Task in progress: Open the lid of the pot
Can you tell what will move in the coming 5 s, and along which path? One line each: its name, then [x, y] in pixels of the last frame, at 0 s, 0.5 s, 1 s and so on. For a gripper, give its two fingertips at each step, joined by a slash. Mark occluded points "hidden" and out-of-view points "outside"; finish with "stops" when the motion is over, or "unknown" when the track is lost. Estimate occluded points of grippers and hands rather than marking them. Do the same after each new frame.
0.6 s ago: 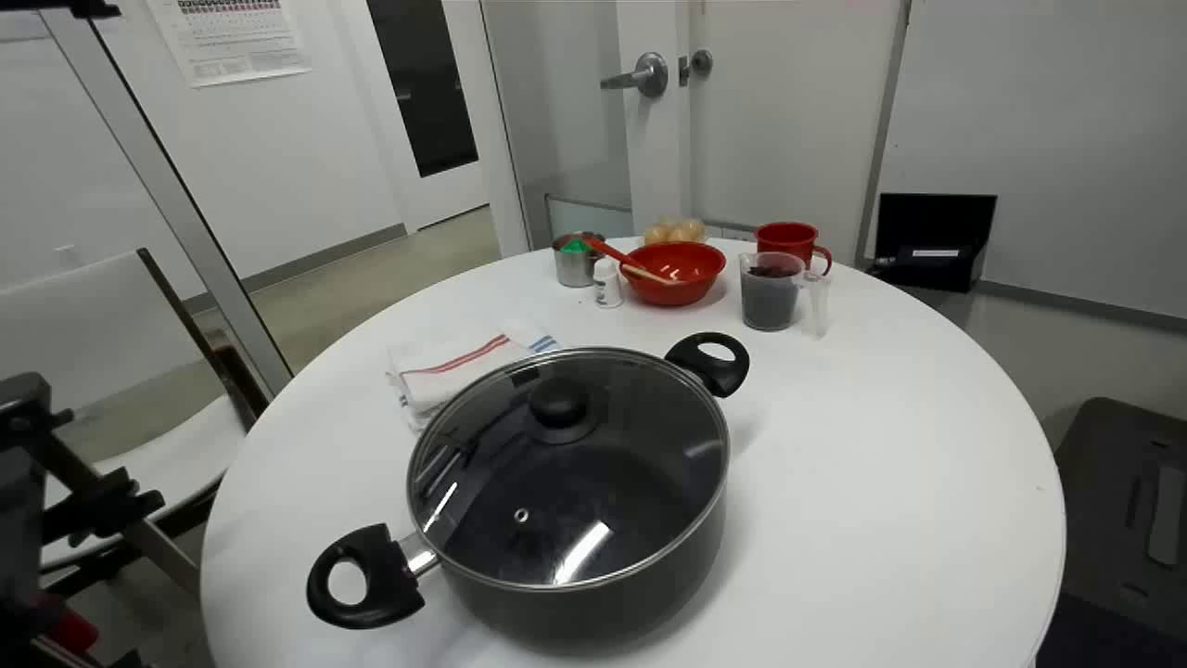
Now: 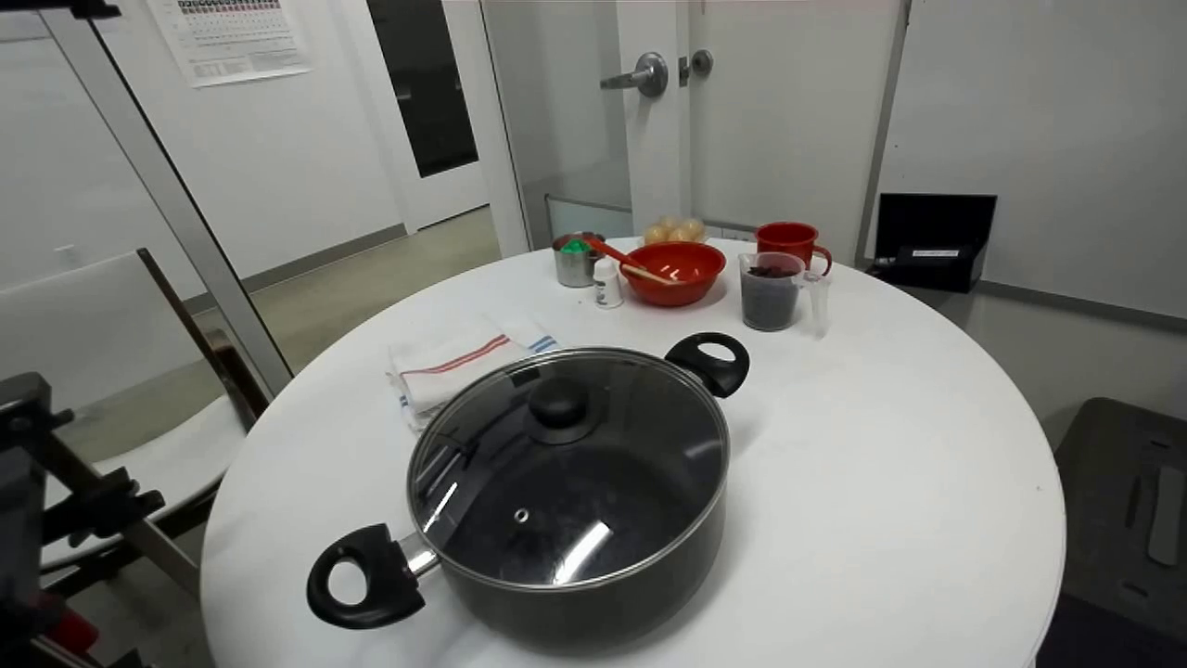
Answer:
gripper: outside outside outside [464, 112]/[375, 105] [552, 268]/[476, 238] [576, 358]/[505, 315] [570, 400]/[504, 354] [572, 436]/[510, 383] [592, 431]/[529, 377] [597, 435]/[535, 381] [588, 437]/[546, 400]

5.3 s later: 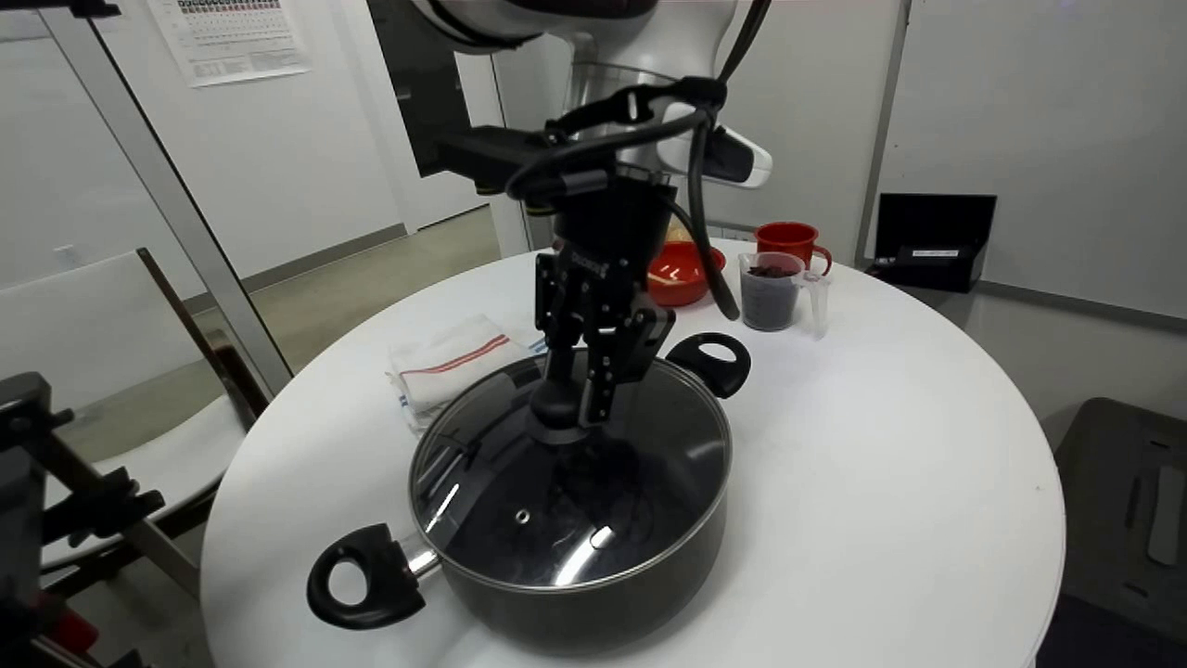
glass pot lid with black knob: [571, 466] [575, 458] [577, 411] [564, 336] [535, 268] [501, 232] [484, 230] [481, 270] [476, 318] [484, 347] [489, 355]
gripper: [589, 427]/[557, 399] [592, 424]/[560, 396] [597, 368]/[563, 344] [584, 292]/[547, 278] [554, 217]/[513, 219] [513, 186]/[472, 194] [501, 187]/[459, 196] [497, 230]/[458, 237] [493, 284]/[456, 289] [501, 317]/[467, 321] [507, 323]/[473, 327]

